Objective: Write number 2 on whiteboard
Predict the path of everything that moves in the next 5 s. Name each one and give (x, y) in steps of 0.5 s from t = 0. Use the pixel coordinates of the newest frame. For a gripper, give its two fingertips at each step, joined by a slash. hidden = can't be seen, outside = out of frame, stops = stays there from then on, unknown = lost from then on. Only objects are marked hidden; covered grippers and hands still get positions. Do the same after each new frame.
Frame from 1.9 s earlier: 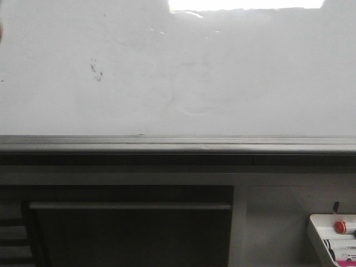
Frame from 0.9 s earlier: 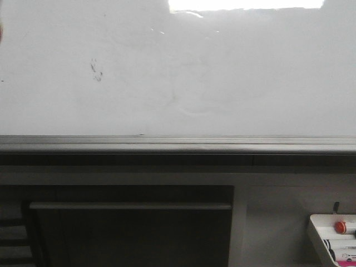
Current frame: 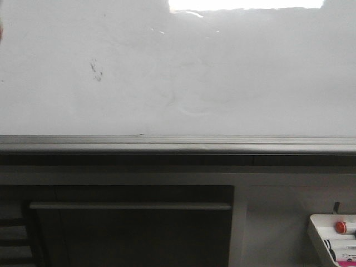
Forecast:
black marker with taped red magnet: (1, 32) (1, 32) (1, 32) (1, 30) (1, 28) (9, 23) (22, 16) (36, 9) (123, 34) (146, 36) (147, 35)
left gripper: outside outside outside outside (5, 50)/(1, 38) (8, 47)/(5, 33) (13, 43)/(12, 25) (18, 38)/(19, 17) (102, 80)/(103, 50) (125, 83)/(127, 52) (126, 81)/(128, 50)
right gripper: outside outside outside outside outside outside outside outside (235, 24)/(246, 25) (178, 33)/(186, 29) (167, 35)/(176, 31)

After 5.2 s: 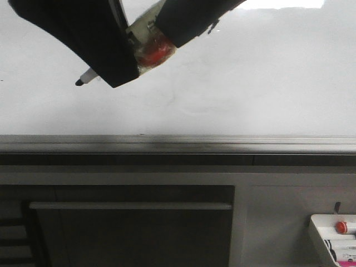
black marker with taped red magnet: (147, 34) (152, 33) (191, 23) (229, 14) (246, 6) (188, 12) (200, 26) (206, 36) (212, 60) (223, 67) (230, 52)
left gripper: (126, 81)/(127, 50) (134, 67)/(137, 31) outside outside outside outside outside outside outside outside outside
right gripper: (166, 35)/(175, 31) (172, 33)/(181, 28) outside outside outside outside (212, 14)/(226, 20) (217, 25)/(232, 31) (224, 50)/(239, 55) (236, 55)/(251, 60) (246, 40)/(260, 46)

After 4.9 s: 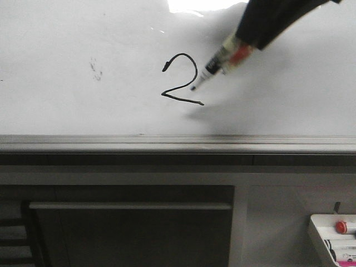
black marker with taped red magnet: (230, 52) hidden hidden hidden hidden hidden hidden (6, 30) (7, 40) stops
left gripper: outside (95, 40)/(100, 10) (101, 32)/(106, 8) (111, 19)/(115, 4) (121, 6)/(125, 0) outside outside outside outside outside outside

